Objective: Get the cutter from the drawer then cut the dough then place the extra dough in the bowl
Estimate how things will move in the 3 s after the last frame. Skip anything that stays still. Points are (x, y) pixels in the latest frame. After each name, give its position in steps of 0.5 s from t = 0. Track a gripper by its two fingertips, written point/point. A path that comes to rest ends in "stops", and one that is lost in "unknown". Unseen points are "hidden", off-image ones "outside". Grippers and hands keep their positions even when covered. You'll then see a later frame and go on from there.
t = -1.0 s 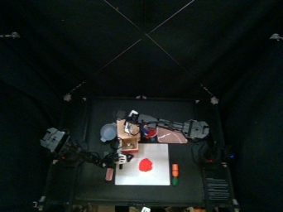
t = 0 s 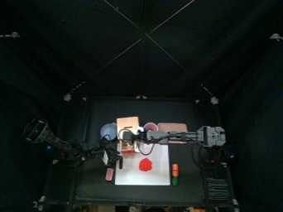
right gripper: (129, 144)/(129, 138) (128, 146)/(129, 140) (128, 146)/(128, 142) stops

